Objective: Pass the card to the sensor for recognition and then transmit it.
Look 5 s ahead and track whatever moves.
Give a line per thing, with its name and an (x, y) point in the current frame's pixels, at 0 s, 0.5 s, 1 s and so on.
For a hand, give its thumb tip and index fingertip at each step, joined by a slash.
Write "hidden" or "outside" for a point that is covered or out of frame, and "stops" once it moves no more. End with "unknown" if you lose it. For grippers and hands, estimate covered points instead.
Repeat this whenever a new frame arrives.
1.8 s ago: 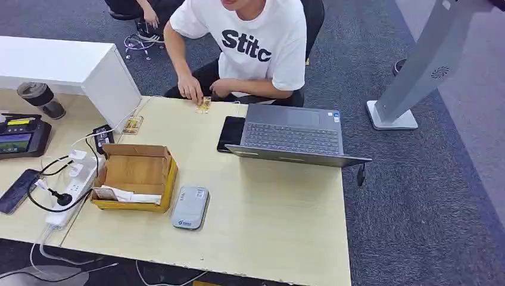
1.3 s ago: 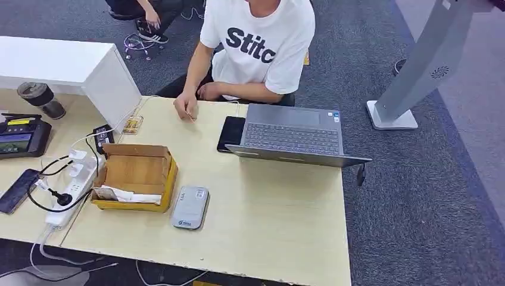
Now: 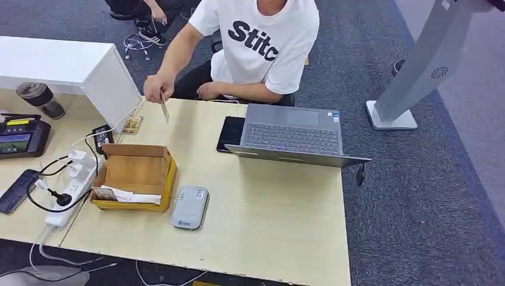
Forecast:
yellow printed card: (164, 109) (119, 104) (103, 117) (86, 130) (85, 138) (106, 138) (127, 138) (133, 135) (137, 132) (140, 129) (155, 141)
human hand on the left: (165, 100)/(159, 103) (124, 96)/(116, 97) (108, 108)/(101, 109) (92, 120)/(85, 121) (93, 128)/(86, 129) (120, 131)/(111, 129) (147, 134)/(136, 129) (150, 130)/(139, 124) (146, 124)/(136, 119) (143, 118)/(133, 113) (159, 113)/(149, 117)
robot hand: outside outside outside outside (37, 134)/(28, 108) (83, 130)/(74, 114) (129, 126)/(120, 120) (140, 128)/(134, 124) (143, 132)/(140, 127) (146, 136)/(147, 131) (160, 148)/(162, 144)

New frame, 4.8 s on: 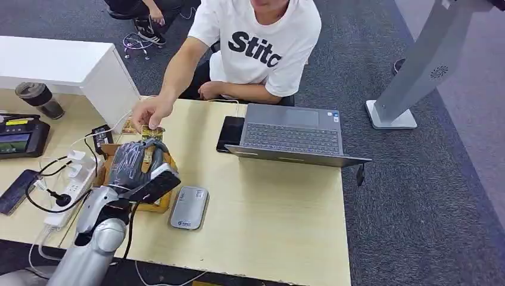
yellow printed card: (152, 139) (160, 145) (163, 148) (173, 170) (182, 184) (192, 194) (195, 198) (191, 197) (180, 177) (179, 156) (179, 135)
human hand on the left: (152, 127)/(140, 130) (169, 92)/(164, 97) (199, 47)/(195, 50) (230, 42)/(225, 43) (244, 47)/(239, 48) (248, 58)/(243, 61) (268, 73)/(263, 78) (272, 67)/(269, 74) (274, 65)/(270, 72) (244, 78)/(239, 84) (207, 94)/(199, 99)
human hand on the right: (200, 89)/(201, 97) (200, 89)/(201, 97) (215, 88)/(219, 96) (249, 81)/(252, 88) (275, 77)/(278, 83) (295, 74)/(297, 79) (325, 74)/(328, 80) (335, 82)/(340, 89) (354, 95)/(364, 103) (352, 104)/(361, 112) (345, 112)/(351, 120)
robot hand: (158, 146)/(159, 142) (164, 152)/(166, 147) (167, 156)/(168, 150) (175, 178)/(175, 172) (183, 193)/(183, 187) (192, 203)/(191, 197) (195, 207)/(194, 201) (190, 206)/(189, 199) (180, 186)/(180, 180) (176, 175)/(177, 169) (173, 166)/(175, 160)

